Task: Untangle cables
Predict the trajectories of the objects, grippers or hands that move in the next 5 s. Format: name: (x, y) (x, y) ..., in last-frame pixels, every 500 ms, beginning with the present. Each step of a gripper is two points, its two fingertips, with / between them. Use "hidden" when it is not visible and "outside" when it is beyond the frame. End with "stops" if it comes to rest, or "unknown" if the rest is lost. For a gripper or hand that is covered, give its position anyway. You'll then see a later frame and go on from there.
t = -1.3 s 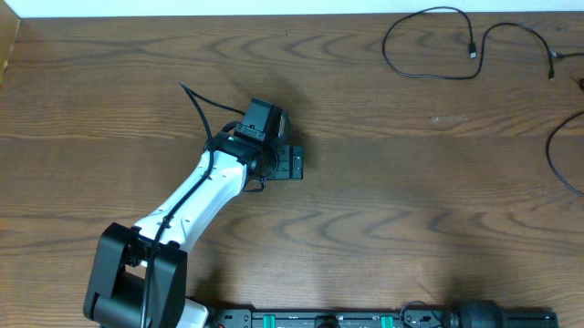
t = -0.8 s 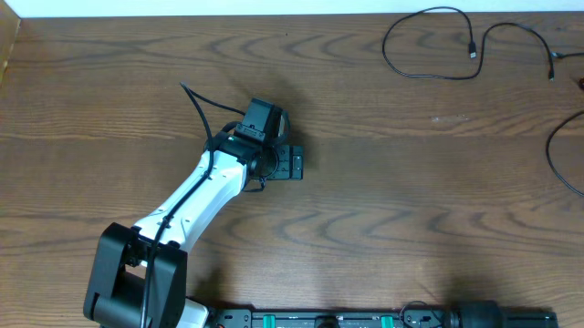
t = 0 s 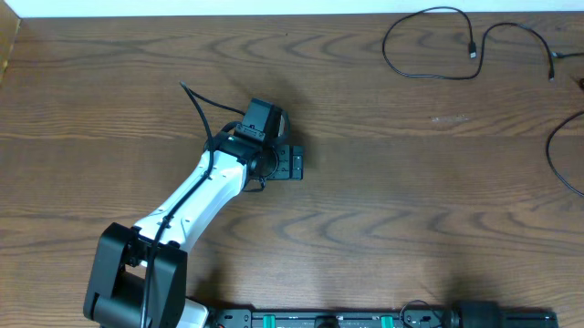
robot's right gripper: outside outside outside (460, 305)/(539, 290) (426, 226)/(482, 200) (410, 206)/(454, 179) (412, 197)/(455, 173) (442, 184)/(497, 177) (447, 184)/(502, 182) stops

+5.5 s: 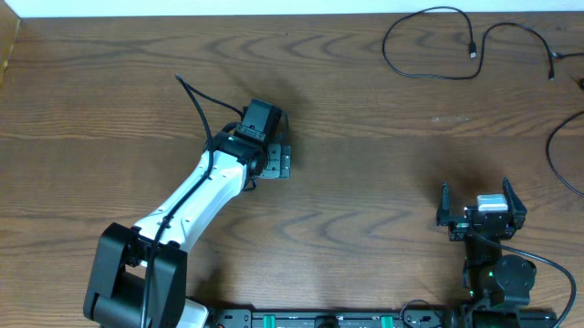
robot's left gripper: (240, 160)/(280, 162) (222, 137)/(266, 136) (181, 167)/(226, 158) (184, 189)/(227, 184) (179, 199)/(222, 194) (179, 188)/(220, 185) (172, 187)/(216, 184) stops

